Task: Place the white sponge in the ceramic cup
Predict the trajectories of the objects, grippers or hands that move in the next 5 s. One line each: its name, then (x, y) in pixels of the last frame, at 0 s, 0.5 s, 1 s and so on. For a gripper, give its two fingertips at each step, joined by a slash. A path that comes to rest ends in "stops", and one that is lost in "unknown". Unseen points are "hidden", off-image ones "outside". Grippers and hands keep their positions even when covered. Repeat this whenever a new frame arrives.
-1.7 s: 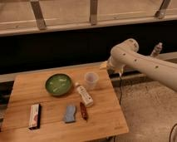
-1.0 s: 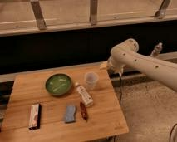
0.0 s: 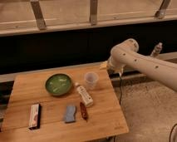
robot's right gripper: (103, 68)/(121, 70) (102, 67)/(120, 70) (87, 71)/(106, 71) (77, 77)/(96, 75) (75, 79)/(94, 76) (61, 91)/(81, 85) (50, 101)/(70, 93) (51, 101)/(70, 93) (53, 106)/(71, 100) (54, 109)/(72, 104) (57, 109)/(75, 104)

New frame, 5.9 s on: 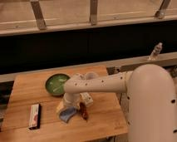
blue-grey sponge: (68, 114) (61, 117) (57, 116) (55, 112) (53, 109) (58, 95) (62, 85) (64, 82) (73, 72) (87, 67) (94, 69)
robot's right gripper: (59, 111)/(77, 107) (62, 111)/(71, 109) (64, 110)/(67, 110) (62, 109)/(65, 108) (59, 104)/(62, 103) (64, 87)/(68, 87) (71, 78)/(74, 77) (71, 76)/(74, 76) (81, 65)/(84, 65) (96, 62)/(100, 62) (102, 63)/(106, 64)

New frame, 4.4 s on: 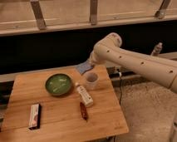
blue-grey sponge: (85, 67) (94, 68) (96, 72) (96, 73) (95, 75) (95, 76) stops
robot's right gripper: (94, 62)/(97, 62) (102, 63)/(105, 63) (104, 66)/(108, 67) (105, 69)/(108, 69) (104, 70)/(107, 70) (102, 71)/(105, 71) (101, 71)/(105, 71) (101, 71)/(105, 71) (102, 71)/(104, 71) (99, 71)/(107, 72) (94, 70)/(112, 72)

